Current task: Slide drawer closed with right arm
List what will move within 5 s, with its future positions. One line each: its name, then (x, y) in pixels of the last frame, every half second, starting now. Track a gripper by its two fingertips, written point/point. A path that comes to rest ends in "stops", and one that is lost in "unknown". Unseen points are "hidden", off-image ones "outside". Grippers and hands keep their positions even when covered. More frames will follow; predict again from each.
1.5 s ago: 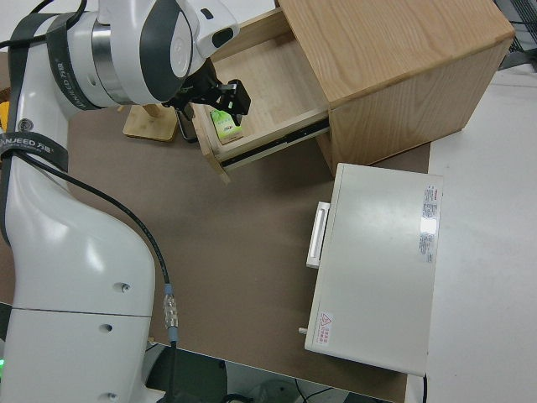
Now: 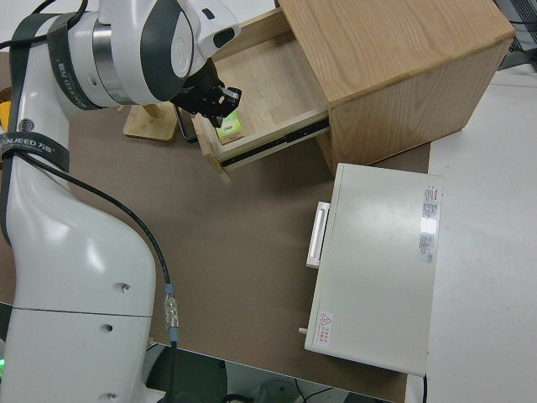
wooden drawer with black handle: (251, 92) (251, 92) (251, 92) (251, 92) (251, 92) (251, 92) (251, 92) (251, 92) (263, 87) (282, 79) (302, 71)
black robot gripper: (219, 127)/(215, 126) (197, 121)/(192, 121) (174, 116)/(170, 115) (143, 122)/(139, 123) (129, 134)/(126, 138) (149, 143)/(145, 147) (161, 139)/(157, 142) (173, 135)/(169, 138) (192, 128)/(188, 132) (214, 121)/(210, 124) (237, 113)/(233, 117)

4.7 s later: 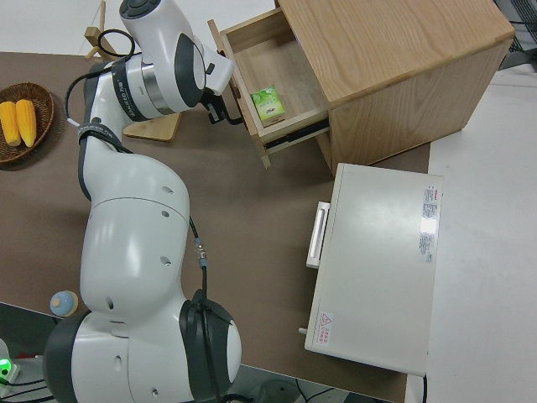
wooden drawer with black handle: (290, 76) (313, 66) (334, 58) (347, 53) (354, 50) stops
black robot gripper: (224, 118)/(220, 121) (249, 110)/(245, 113) (274, 104)/(270, 107) (288, 99)/(284, 103) (296, 96)/(292, 99) (270, 95)/(266, 99) (244, 94)/(239, 98) (223, 95)/(217, 100) (220, 105)/(213, 107) (218, 114)/(209, 115) (220, 121)/(202, 120)

